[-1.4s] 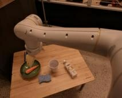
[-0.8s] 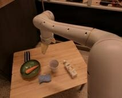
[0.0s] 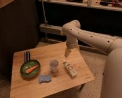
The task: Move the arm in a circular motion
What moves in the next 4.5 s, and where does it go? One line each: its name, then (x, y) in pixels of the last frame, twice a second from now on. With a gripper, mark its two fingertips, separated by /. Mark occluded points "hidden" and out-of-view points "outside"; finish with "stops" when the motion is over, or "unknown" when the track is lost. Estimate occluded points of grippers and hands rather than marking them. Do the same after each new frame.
robot's right gripper: (66, 56)/(76, 49) (75, 64)/(86, 57) (69, 70)/(81, 61) (48, 77)/(61, 65) (32, 73)/(43, 59) (35, 61)/(45, 49) (48, 54)/(57, 45) (62, 56)/(72, 49) (73, 63)/(85, 58) (77, 76)/(90, 69)

